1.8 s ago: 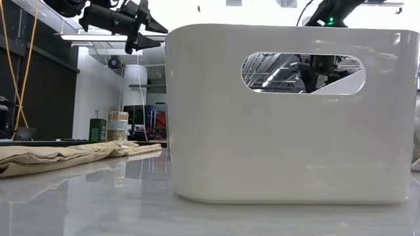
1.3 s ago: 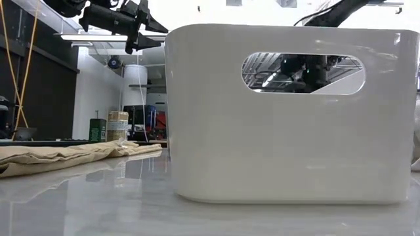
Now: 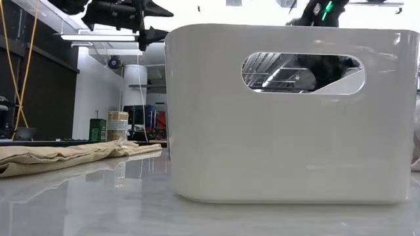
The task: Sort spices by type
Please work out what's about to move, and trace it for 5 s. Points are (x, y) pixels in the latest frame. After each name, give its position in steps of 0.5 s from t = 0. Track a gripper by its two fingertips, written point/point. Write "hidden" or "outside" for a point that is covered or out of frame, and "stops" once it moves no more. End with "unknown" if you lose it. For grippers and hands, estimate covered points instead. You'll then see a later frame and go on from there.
robot's left gripper: (175, 33)/(175, 15) (157, 43)/(157, 19) (128, 121)/(128, 121) (161, 142)/(161, 142) (168, 135)/(168, 135) (137, 130)/(137, 130) (176, 133)/(176, 133) (188, 134)/(188, 134) (186, 120)/(186, 120) (161, 84)/(161, 84) outside
robot's right gripper: (323, 103)/(328, 103) (262, 51)/(265, 59) (253, 116)/(256, 119) (243, 129)/(244, 128) (251, 132)/(250, 131) (263, 134)/(261, 134) (258, 134)/(256, 134) (264, 141)/(264, 140) (262, 139)/(262, 138) (264, 128)/(262, 128) (243, 67)/(249, 74)

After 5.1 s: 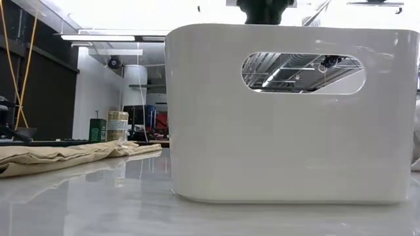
robot's left gripper: outside outside outside outside outside (183, 20)/(183, 14) (218, 94)/(216, 94) (216, 105)/(206, 108) (217, 125)/(205, 129) (238, 121)/(228, 126) (220, 126)/(208, 130)
robot's right gripper: (241, 55)/(248, 64) (247, 32)/(257, 43) (252, 27)/(261, 38) (253, 28)/(262, 38) (263, 36)/(271, 43) (280, 42)/(290, 45) (285, 56)/(299, 61) (286, 61)/(298, 65) (284, 61)/(295, 64) stops

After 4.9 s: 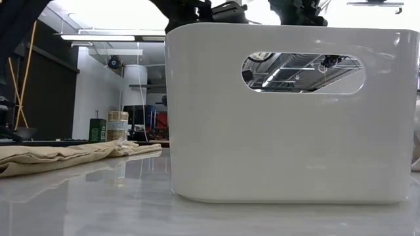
robot's left gripper: (224, 127)/(213, 131) (224, 105)/(212, 110) (221, 105)/(208, 110) (217, 106)/(208, 109) (226, 104)/(231, 100) (223, 111)/(237, 97) (226, 117)/(250, 104) (227, 134)/(254, 125) (227, 142)/(254, 135) (227, 141)/(256, 137) (227, 144)/(257, 141)
robot's right gripper: (283, 61)/(293, 64) (278, 59)/(288, 63) (278, 59)/(288, 63) (276, 57)/(285, 63) (278, 61)/(287, 66) (278, 62)/(288, 67) (278, 62)/(287, 67) (277, 63)/(287, 67) (274, 63)/(284, 68) (273, 63)/(283, 67) (269, 61)/(279, 66)

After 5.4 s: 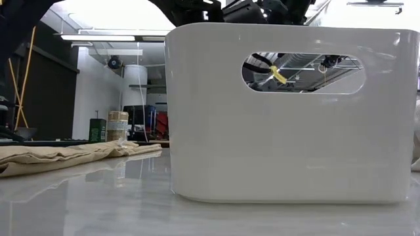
robot's left gripper: (223, 147)/(251, 149) (210, 148)/(235, 151) (211, 142)/(223, 145) (214, 79)/(222, 75) (219, 72)/(222, 66) (231, 81)/(236, 75) (229, 80)/(235, 74) (231, 65)/(238, 58) (234, 56)/(241, 48) (230, 66)/(241, 55) (160, 101)/(164, 95)
robot's right gripper: (268, 61)/(279, 66) (268, 61)/(278, 66) (267, 61)/(278, 66) (267, 61)/(278, 66) (254, 31)/(260, 50) (239, 46)/(250, 64) (235, 64)/(250, 79) (228, 66)/(245, 79) (224, 65)/(238, 77) (237, 74)/(245, 80) (231, 71)/(239, 79)

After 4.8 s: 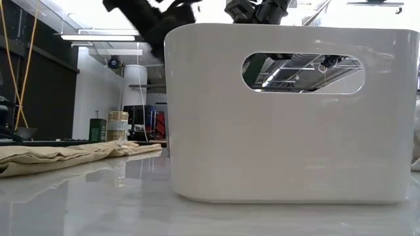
robot's left gripper: (192, 83)/(194, 79) (145, 103)/(153, 95) (152, 95)/(161, 88) (154, 104)/(163, 100) (165, 119)/(174, 115) (165, 121)/(174, 116) (164, 122)/(174, 116) (162, 124)/(172, 119) (162, 124)/(173, 117) (163, 123)/(174, 116) (163, 123)/(175, 115)
robot's right gripper: (240, 75)/(247, 81) (220, 93)/(229, 100) (232, 108)/(242, 112) (228, 109)/(238, 114) (222, 118)/(236, 124) (220, 117)/(234, 123) (221, 101)/(232, 107) (278, 110)/(278, 110) (274, 120)/(274, 120) (272, 127)/(272, 127) (259, 127)/(259, 127)

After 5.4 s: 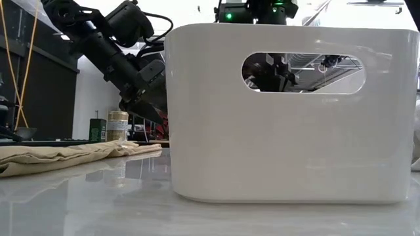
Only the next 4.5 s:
robot's left gripper: (163, 123)/(175, 115) (163, 123)/(175, 115) (163, 123)/(175, 115) (162, 123)/(176, 114) (162, 124)/(176, 114) (162, 124)/(176, 114) (162, 124)/(176, 114) (162, 124)/(176, 114) (155, 132)/(169, 120) (148, 152)/(162, 145)
robot's right gripper: (269, 127)/(269, 127) (231, 119)/(231, 119) (228, 131)/(228, 131) (228, 130)/(228, 130) (227, 130)/(227, 130) (221, 127)/(221, 127) (210, 121)/(210, 121) (201, 116)/(201, 116) (213, 122)/(213, 122) (210, 130)/(210, 130)

